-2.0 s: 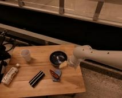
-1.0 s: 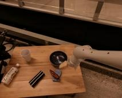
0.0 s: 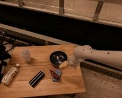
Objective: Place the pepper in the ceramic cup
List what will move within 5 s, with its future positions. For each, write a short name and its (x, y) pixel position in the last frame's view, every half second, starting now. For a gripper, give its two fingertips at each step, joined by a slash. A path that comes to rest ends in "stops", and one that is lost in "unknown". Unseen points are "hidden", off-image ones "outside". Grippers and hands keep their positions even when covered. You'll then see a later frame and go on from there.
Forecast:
robot's right gripper: (61, 67)/(74, 68) (61, 67)/(74, 68) (61, 67)/(74, 68) (61, 67)/(74, 68) (61, 67)/(74, 68) (61, 67)/(74, 68) (59, 69)/(72, 69) (58, 70)/(71, 70) (57, 72)/(70, 71) (56, 73)/(70, 72) (56, 74)/(69, 73)

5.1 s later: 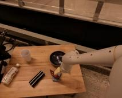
dark red pepper: (55, 74) (55, 74) (55, 74) (55, 74) (55, 75) (55, 75) (55, 75) (56, 75) (53, 73) (50, 71) (47, 68)
blue-gray cloth: (57, 76) (57, 76) (57, 76) (56, 76) (56, 76) (55, 77) (55, 77) stops
robot's right gripper: (55, 74)/(69, 73) (55, 74)/(68, 73) (54, 74)/(68, 73) (49, 75)/(62, 71) (49, 77)/(61, 73) (52, 77)/(58, 76) (54, 77)/(56, 76) (54, 75)/(56, 74) (53, 71)/(55, 71) (50, 67)/(52, 66) (47, 63)/(49, 62)

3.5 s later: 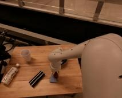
dark red pepper: (56, 75) (53, 73) (50, 71) (47, 68) (45, 66) (42, 64) (39, 62) (37, 59) (34, 57) (31, 55) (28, 53)
robot's right gripper: (54, 75)/(56, 74) (53, 71)/(55, 71) (50, 67)/(52, 66) (47, 63)/(49, 62) (45, 61)/(47, 60) (43, 60)/(45, 59) (40, 59)/(42, 58) (36, 56)/(38, 55) (33, 54)/(35, 53) (28, 53)/(30, 52) (26, 54)/(28, 53)

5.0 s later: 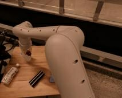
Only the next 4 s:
dark red pepper: (28, 53) (28, 53) (27, 52) (26, 52) (26, 52) (25, 52) (24, 52) (23, 52) (24, 51)
robot's right gripper: (26, 54)/(28, 53) (25, 55)/(27, 54) (24, 54)/(26, 53) (22, 50)/(24, 49) (21, 51)/(23, 50) (21, 52)/(23, 51) (21, 53)/(22, 52) (20, 53)/(22, 52) (20, 52)/(22, 51)

